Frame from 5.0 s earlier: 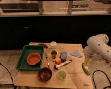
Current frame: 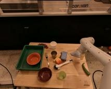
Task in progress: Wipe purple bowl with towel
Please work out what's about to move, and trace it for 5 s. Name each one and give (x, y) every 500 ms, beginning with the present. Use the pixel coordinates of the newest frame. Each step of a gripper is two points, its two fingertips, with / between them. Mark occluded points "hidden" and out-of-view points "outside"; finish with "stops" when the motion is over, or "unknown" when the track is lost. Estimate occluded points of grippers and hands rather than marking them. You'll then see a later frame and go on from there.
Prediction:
robot's right gripper: (81, 59)/(76, 50) (81, 59)/(76, 51) (81, 60)/(76, 51) (81, 60)/(76, 52) (81, 60)/(76, 52) (81, 60)/(77, 51) (81, 59)/(77, 50) (80, 59)/(77, 51) (80, 60)/(77, 51) (79, 58)/(78, 54) (79, 56)/(79, 55)

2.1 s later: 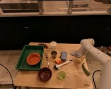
blue-gray folded towel: (76, 54) (76, 54) (76, 54) (76, 54) (76, 54) (76, 54) (76, 54) (75, 54) (74, 54) (73, 53) (73, 53)
robot's right gripper: (81, 60)/(76, 52) (81, 60)/(77, 51) (80, 59)/(77, 50) (80, 59)/(77, 51) (80, 60)/(77, 52) (79, 57)/(78, 54) (79, 56)/(79, 55) (80, 55)/(80, 55) (81, 54)/(81, 53) (80, 53)/(80, 52) (79, 54)/(77, 51)

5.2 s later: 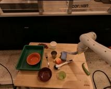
blue-gray folded towel: (72, 53) (71, 53) (69, 54) (68, 54) (66, 55) (64, 55) (64, 55) (63, 55) (63, 55) (58, 61) (51, 67)
robot's right gripper: (79, 55)/(76, 50) (76, 54)/(74, 51) (73, 53)/(72, 52) (71, 53)/(70, 52) (71, 54)/(69, 52) (69, 53)/(68, 52) (69, 54)/(66, 51) (68, 53)/(66, 51) (68, 53)/(65, 51) (63, 58)/(63, 58) (56, 63)/(55, 62)

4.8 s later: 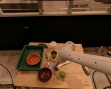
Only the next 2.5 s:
blue-gray folded towel: (54, 65) (46, 70) (46, 72) (46, 73) (44, 73) (42, 73)
robot's right gripper: (59, 61)/(58, 61) (52, 65)/(51, 65) (50, 69)/(49, 68) (51, 69)/(51, 69) (49, 68)/(48, 68) (46, 70)/(45, 69)

